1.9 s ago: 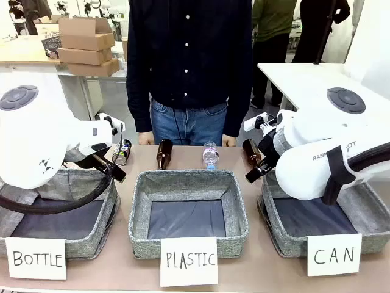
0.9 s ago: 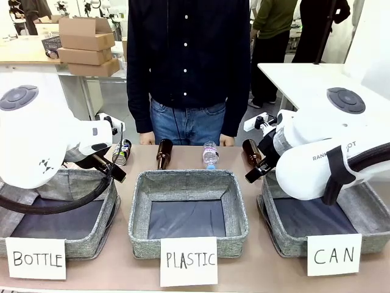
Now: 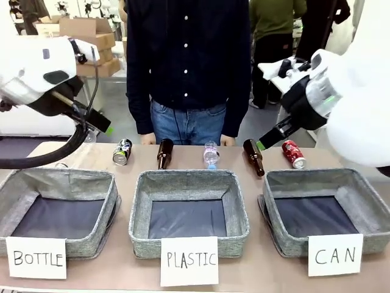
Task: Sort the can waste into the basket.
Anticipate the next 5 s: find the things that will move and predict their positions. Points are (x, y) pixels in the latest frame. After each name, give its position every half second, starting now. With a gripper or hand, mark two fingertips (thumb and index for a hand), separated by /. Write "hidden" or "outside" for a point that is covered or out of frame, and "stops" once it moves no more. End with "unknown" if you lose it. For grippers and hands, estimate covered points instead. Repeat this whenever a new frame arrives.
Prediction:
small water bottle with pink label: (210, 156) (210, 156) (210, 156) (210, 156) (210, 156) (196, 57) (191, 7) (190, 46) (190, 217) (199, 220) (199, 220)
hand on the left: (154, 145)/(149, 153) (154, 146)/(149, 154) (154, 145)/(149, 153) (155, 146)/(150, 154) (152, 145)/(147, 153) (153, 146)/(148, 154) (153, 146)/(148, 154) (152, 146)/(147, 154) (147, 144)/(142, 151) (144, 143)/(138, 149) (136, 142)/(131, 148)
hand on the right: (221, 146)/(227, 153) (220, 146)/(225, 153) (220, 146)/(225, 153) (209, 129)/(212, 139) (201, 147)/(209, 152) (188, 57)/(198, 46) (187, 7)/(195, 4) (184, 48)/(194, 44) (182, 201)/(200, 212) (193, 167)/(195, 181) (203, 155)/(207, 164)
robot's left gripper: (105, 130)/(78, 116) (91, 110)/(80, 112) (33, 90)/(50, 113) (37, 89)/(51, 114) (30, 88)/(46, 113) (32, 89)/(46, 113) (61, 103)/(45, 103) (70, 119)/(52, 112) (99, 116)/(76, 112) (125, 137)/(103, 135) (129, 149)/(108, 148)
robot's right gripper: (283, 129)/(260, 144) (288, 133)/(273, 129) (336, 118)/(342, 89) (340, 121)/(344, 91) stops

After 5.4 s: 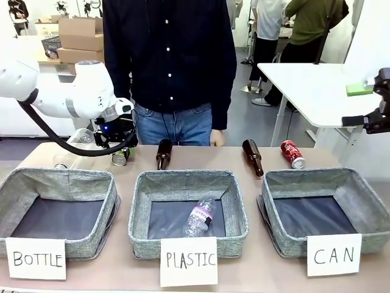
black and yellow can: (122, 152) (121, 152) (121, 152) (121, 152) (120, 151) (88, 146) (78, 143) (155, 148) (233, 153) (298, 163) (334, 177)
brown glass bottle: (253, 156) (253, 156) (253, 156) (253, 156) (252, 157) (215, 74) (186, 7) stops
hand on the left: (130, 140)/(125, 148) (140, 143)/(135, 150) (151, 145)/(146, 153) stops
hand on the right: (211, 145)/(216, 151) (211, 144)/(215, 149) (210, 143)/(215, 148) (244, 151)/(262, 156) (243, 157)/(260, 159) (208, 72)/(218, 72) (181, 5)/(184, 2) (183, 5)/(186, 2) (184, 5)/(187, 2) (183, 6)/(186, 3) (182, 6)/(185, 4)
robot's left gripper: (130, 152)/(110, 151) (126, 153)/(114, 153) (127, 153)/(112, 152) (123, 152)/(115, 152) (123, 150)/(113, 150) (112, 122)/(102, 122) (52, 161)/(49, 152) (67, 152)/(63, 145) (218, 160)/(218, 145) (350, 176)/(351, 159) (337, 178)/(335, 155)
robot's right gripper: (341, 121)/(345, 91) (341, 121)/(345, 91) (341, 121)/(345, 91) (341, 121)/(345, 91) (341, 121)/(345, 91) (341, 121)/(345, 91) (342, 121)/(346, 91) (341, 121)/(345, 91) outside outside outside

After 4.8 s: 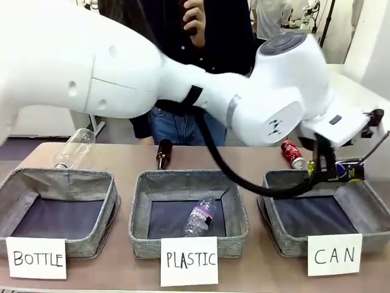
black and yellow can: (336, 170) (331, 187) (327, 203) (322, 220) stops
brown glass bottle: (188, 9) (188, 8) (188, 8) (188, 7) (189, 9) (189, 9) (188, 9) (187, 6) (167, 5) (90, 93) (55, 193)
hand on the left: (152, 146)/(147, 154) (153, 146)/(148, 154) (153, 146)/(148, 154) (153, 146)/(148, 154) (152, 146)/(147, 154) (152, 145)/(147, 153) (165, 99)/(168, 110) (178, 28)/(188, 32) (160, 0)/(172, 1) (98, 94)/(86, 93) (67, 197)/(39, 195)
hand on the right: (182, 6)/(185, 4) (182, 6)/(185, 4) (183, 6)/(185, 4) (183, 6)/(186, 4) (182, 6)/(185, 4) (182, 6)/(184, 4) (181, 6)/(183, 5) (189, 4)/(192, 2) (213, 88)/(217, 92) (218, 145)/(223, 151) (215, 143)/(219, 147)
robot's left gripper: (337, 177)/(336, 163) (341, 181)/(338, 159) (340, 181)/(336, 152) (309, 172)/(303, 145) (215, 147)/(211, 126) (118, 148)/(119, 133) (26, 138)/(45, 140) (44, 142)/(57, 139) stops
robot's right gripper: outside outside outside outside (340, 106)/(332, 80) (277, 101)/(265, 76) (264, 103)/(252, 78) stops

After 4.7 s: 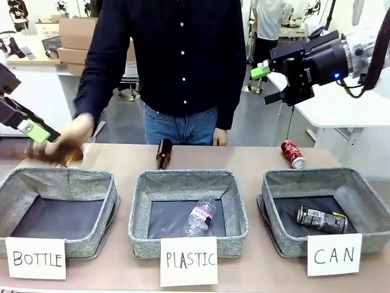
brown glass bottle: (46, 151) (62, 220) stops
brown glass bottle: (164, 156) (164, 156) (164, 156) (164, 156) (164, 156) (164, 156) (172, 106) (177, 41) (167, 2) (43, 162) (42, 180)
hand on the left: (66, 157)/(38, 154) (68, 223)/(40, 223) (151, 129)/(146, 137) (143, 142)/(138, 149) (141, 146)/(137, 154) (161, 145)/(147, 155) (173, 96)/(166, 106) (167, 34)/(176, 41) (152, 0)/(168, 0) (55, 164)/(29, 166) (86, 158)/(66, 162)
hand on the right: (214, 144)/(219, 150) (215, 142)/(219, 145) (211, 145)/(216, 151) (208, 145)/(213, 150) (206, 145)/(211, 151) (211, 146)/(216, 152) (215, 145)/(220, 152) stops
robot's right gripper: (264, 102)/(252, 77) (264, 102)/(252, 77) (269, 106)/(253, 85) (306, 105)/(278, 99) (317, 107)/(287, 102) (329, 124)/(299, 122) (314, 143)/(289, 142) (306, 153)/(283, 151) (302, 159)/(280, 155) (294, 161)/(286, 160) (293, 162)/(287, 161)

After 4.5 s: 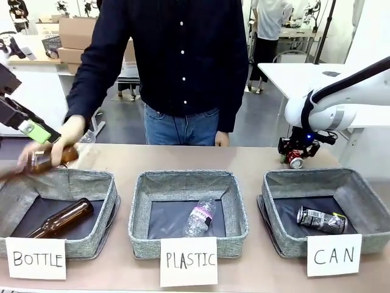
black and yellow can: (322, 220) (322, 220) (322, 220) (322, 220) (322, 220) (322, 220) (322, 220) (322, 224) (322, 228) stops
red soda can: (292, 154) (293, 148) (293, 142) (293, 136) (314, 130) (325, 141) (333, 157) (326, 189) (321, 207) stops
brown glass bottle: (43, 162) (42, 180) (41, 199) (40, 217) stops
large clear plastic bottle: (74, 150) (74, 150) (74, 150) (74, 150) (74, 150) (74, 150) (74, 150) (105, 146) (161, 61) (182, 9) (176, 127)
hand on the left: (55, 164)/(29, 166) (86, 158)/(66, 162) (116, 152)/(104, 158) (146, 146)/(141, 154) (143, 146)/(139, 154) (127, 138)/(117, 143) (109, 128)/(90, 129) (123, 133)/(94, 136) (161, 53)/(157, 60) (169, 0)/(189, 5) (174, 110)/(169, 121)
robot's right gripper: (294, 161)/(286, 160) (293, 162)/(287, 161) (290, 160)/(289, 159) (290, 149)/(290, 149) (302, 139)/(302, 139) (333, 179)/(333, 179) (340, 170)/(325, 175) (342, 169)/(323, 175) (341, 166)/(320, 171) (316, 131)/(306, 113) (316, 94)/(330, 57)

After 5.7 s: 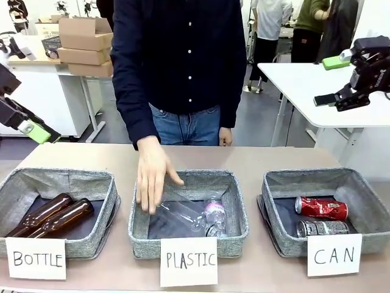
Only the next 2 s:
hand on the left: (183, 184)/(157, 205) (158, 142)/(149, 151) (145, 142)/(140, 149) (141, 147)/(137, 154) (145, 146)/(141, 154)
hand on the right: (221, 143)/(225, 146) (214, 145)/(219, 151) (210, 145)/(216, 152) (210, 145)/(215, 152) (213, 146)/(218, 152)

